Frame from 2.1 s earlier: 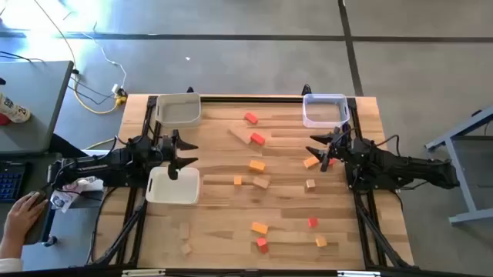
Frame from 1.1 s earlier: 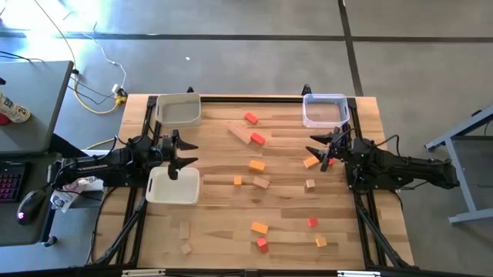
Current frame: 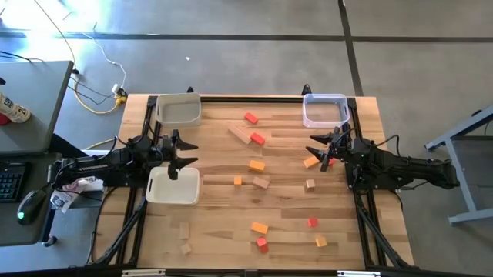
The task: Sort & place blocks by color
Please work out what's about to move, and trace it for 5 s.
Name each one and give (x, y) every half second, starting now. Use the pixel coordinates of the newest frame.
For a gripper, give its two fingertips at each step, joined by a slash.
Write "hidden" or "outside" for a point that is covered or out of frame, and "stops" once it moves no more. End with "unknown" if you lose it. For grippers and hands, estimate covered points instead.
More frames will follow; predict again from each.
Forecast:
robot's left gripper: (199, 149)/(198, 159) (199, 149)/(198, 159) (199, 149)/(198, 159) (199, 149)/(198, 159) (197, 141)/(197, 150) (188, 137)/(190, 142) (195, 145)/(198, 150) (194, 175)/(200, 180) (190, 194)/(195, 198) (180, 211)/(186, 214) (177, 217)/(184, 220)

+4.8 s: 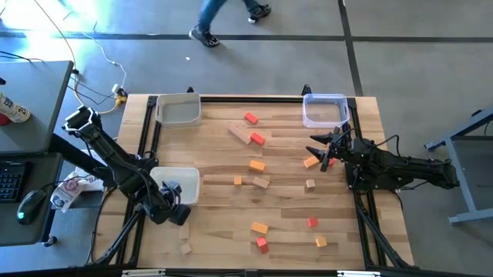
robot's left gripper: (176, 217)/(183, 220) (178, 218)/(185, 220) (178, 223)/(186, 225) (180, 223)/(188, 224) (180, 226)/(188, 227) (179, 226)/(187, 228) (182, 226)/(187, 228) (201, 216)/(205, 218) (206, 180)/(209, 184) (188, 176)/(191, 181) (181, 179)/(183, 184)

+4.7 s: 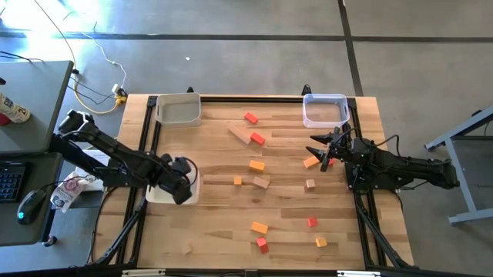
robot's left gripper: (183, 178)/(186, 183) (181, 179)/(182, 185) (180, 180)/(183, 184) (180, 180)/(183, 184) (184, 181)/(188, 185) (184, 182)/(187, 186) (182, 182)/(186, 189) (183, 180)/(188, 187) (188, 165)/(193, 173) (196, 163)/(201, 170) (207, 153)/(211, 161)
robot's right gripper: (306, 147)/(310, 137) (306, 147)/(310, 137) (306, 147)/(310, 137) (306, 147)/(309, 138) (305, 149)/(308, 140) (309, 142)/(310, 135) (312, 139)/(313, 130) (313, 134)/(316, 124) (298, 121)/(304, 113) (275, 127)/(281, 119) (263, 138)/(268, 130)

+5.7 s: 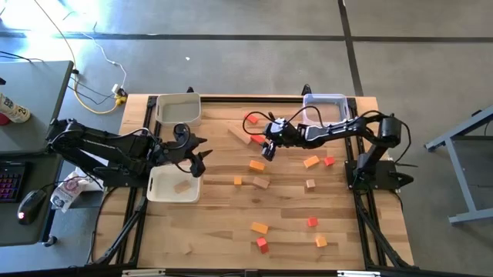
red rectangular block: (257, 138) (257, 138) (257, 138) (257, 138) (262, 130) (278, 113) (306, 101) hidden hidden hidden hidden
robot's left gripper: (208, 140)/(212, 150) (207, 131)/(213, 139) (205, 122)/(212, 130) (202, 116)/(209, 124) (205, 121)/(211, 129) (207, 122)/(212, 131) (211, 127)/(216, 135) (222, 134)/(226, 143) (227, 136)/(231, 145) (231, 140)/(233, 149) (232, 146)/(234, 155)
robot's right gripper: (259, 143)/(263, 134) (259, 144)/(264, 135) (258, 146)/(262, 138) (258, 143)/(260, 139) (261, 141)/(263, 137) (278, 119)/(282, 115) (308, 106)/(313, 105) (318, 108)/(323, 107) (323, 113)/(329, 112) (320, 111)/(326, 111) (319, 112)/(324, 112)

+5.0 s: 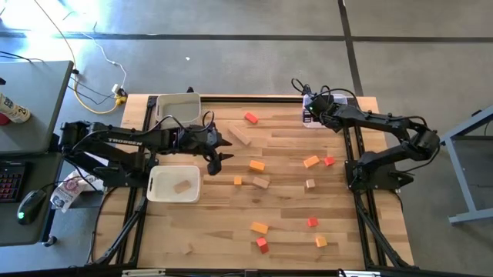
small orange cube: (238, 180) (238, 180) (238, 180) (238, 180) (238, 180) (238, 180) (236, 173) (233, 158) hidden hidden hidden
robot's left gripper: (232, 146)/(234, 155) (237, 154)/(238, 164) (240, 163)/(240, 172) (239, 173)/(239, 182) (239, 176)/(239, 185) (240, 177)/(240, 185) (240, 174)/(240, 179) (234, 147)/(235, 152) (208, 114)/(212, 119) (192, 104)/(197, 107) (185, 106)/(190, 107)
robot's right gripper: (319, 112)/(324, 112) (318, 112)/(326, 111) (315, 113)/(323, 112) (308, 111)/(316, 110) (306, 110)/(314, 109) (306, 110)/(314, 109) (302, 113)/(309, 111) (292, 119)/(299, 116) (289, 144)/(295, 141) (295, 161)/(301, 158) (296, 172)/(302, 169)

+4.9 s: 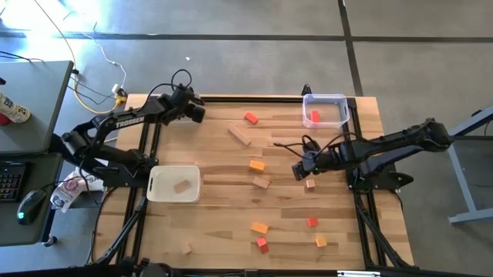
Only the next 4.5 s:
robot's right gripper: (295, 169)/(302, 167) (298, 182)/(304, 178) (307, 195)/(308, 187) (310, 187)/(310, 178) (310, 185)/(310, 176) (312, 187)/(312, 179) (310, 185)/(310, 176) (307, 179)/(308, 171) (292, 177)/(294, 167) (293, 180)/(293, 169)

